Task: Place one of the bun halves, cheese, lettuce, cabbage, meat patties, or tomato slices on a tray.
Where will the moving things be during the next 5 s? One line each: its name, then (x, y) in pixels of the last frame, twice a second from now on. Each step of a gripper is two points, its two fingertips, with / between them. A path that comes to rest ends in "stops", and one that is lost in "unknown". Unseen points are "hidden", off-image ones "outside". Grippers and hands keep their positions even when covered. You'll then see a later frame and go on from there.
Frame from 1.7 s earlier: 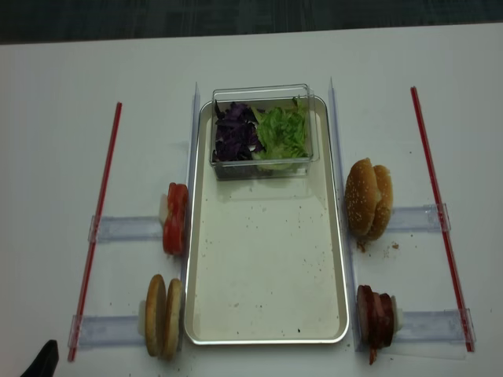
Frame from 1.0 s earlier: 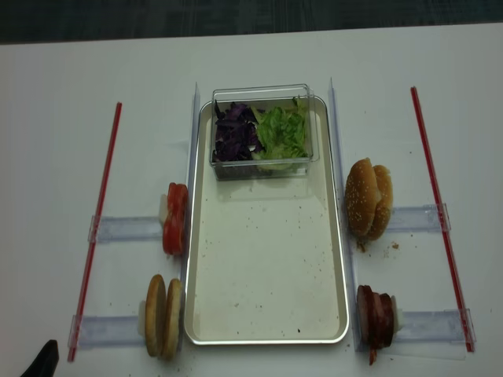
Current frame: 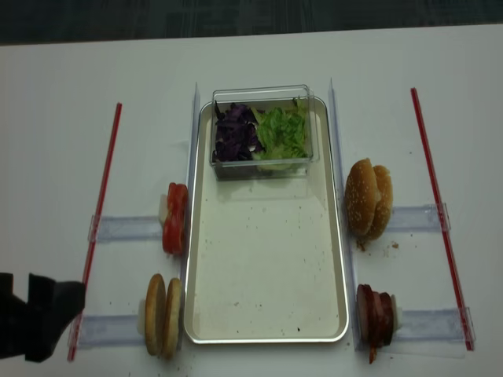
black robot gripper: (79, 287)/(84, 289) (87, 295)/(93, 296) (95, 303)/(102, 304) (103, 304)/(110, 304) (108, 302)/(116, 302) (112, 302)/(119, 303) (130, 316)/(137, 318) (147, 349)/(159, 350) (152, 369)/(171, 370) (154, 347)/(176, 351) (156, 333)/(188, 337)

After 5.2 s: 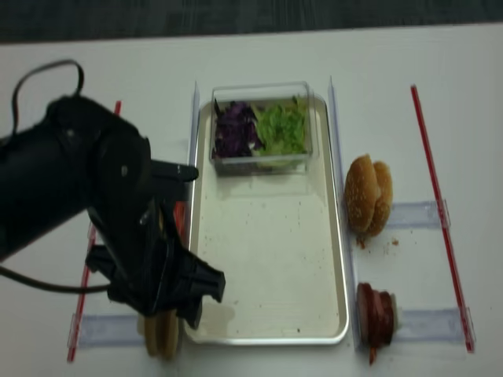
bun half with pale cut face: (172, 320) (172, 320) (172, 320) (172, 320) (172, 320) (172, 320) (171, 320) (168, 321) (167, 323) (178, 300) (191, 271)
golden brown plain bun half: (154, 316) (153, 316) (151, 317) (151, 317) (150, 317) (150, 317) (150, 317) (152, 317) (152, 318) (160, 317) (170, 315)
black robot gripper: (160, 324)/(196, 328) (160, 323)/(206, 331) (157, 318)/(203, 327) (158, 320)/(199, 328) (160, 321)/(195, 330) (160, 322)/(188, 329) (160, 322)/(180, 326) (161, 321)/(174, 323) (160, 322)/(173, 324) (171, 296)/(184, 299) (183, 265)/(197, 269)

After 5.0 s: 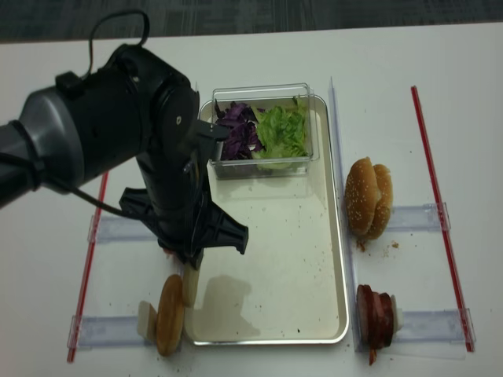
bun half with pale cut face: (191, 271) (198, 260) (201, 264) (233, 250) (258, 240) (262, 243) (265, 246) (265, 248) (264, 252) (262, 260) (257, 252)
black robot gripper: (183, 265)/(197, 269) (190, 256)/(203, 260) (193, 260)/(207, 264) (222, 250)/(233, 250) (245, 243)/(254, 240) (249, 245)/(258, 242) (253, 248)/(261, 243) (252, 249)/(260, 245) (251, 252)/(259, 249) (250, 260)/(257, 256) (244, 252)/(252, 248)

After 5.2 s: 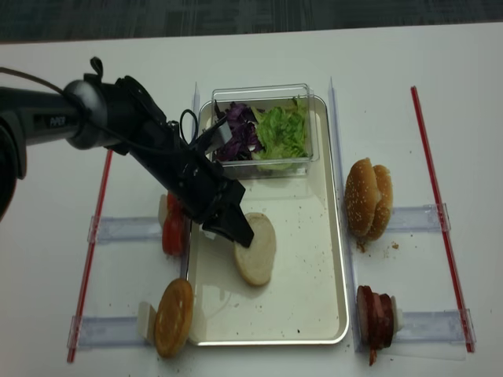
bun half with pale cut face: (255, 249) (255, 248) (255, 249) (254, 248) (254, 243) (253, 239) (254, 244) (257, 257) stops
black robot gripper: (242, 249)/(250, 245) (242, 248)/(250, 244) (241, 249)/(249, 246) (241, 248)/(249, 244) (242, 243)/(250, 239) (240, 240)/(250, 236) (237, 242)/(249, 240) (229, 248)/(248, 249) (226, 241)/(249, 246) (218, 219)/(244, 229) (193, 182)/(222, 198)

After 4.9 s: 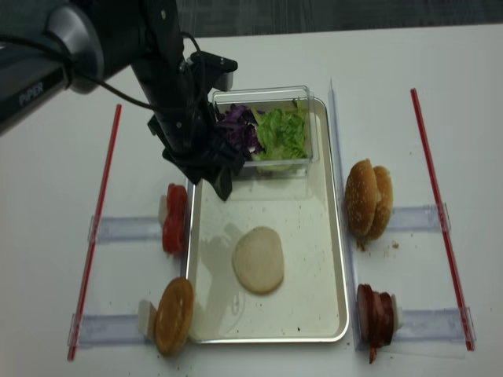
black robot gripper: (196, 185)/(225, 200) (176, 169)/(207, 187) (158, 161)/(189, 178) (104, 147)/(137, 157) (79, 141)/(115, 148) (67, 117)/(108, 125) (50, 120)/(88, 123) (41, 184)/(62, 171) (42, 253)/(54, 245) (45, 322)/(50, 322) (44, 353)/(49, 353)

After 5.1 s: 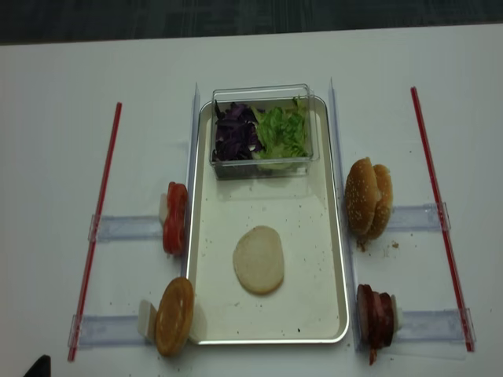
black robot gripper: (44, 357)/(49, 357) (49, 348)/(53, 348) (46, 343)/(51, 343) (48, 342)/(53, 342) (47, 342)/(52, 342) (47, 342)/(51, 342) (42, 342)/(47, 342) (42, 342)/(47, 342) (45, 342)/(50, 342) (48, 342)/(53, 342) (51, 342)/(56, 342)

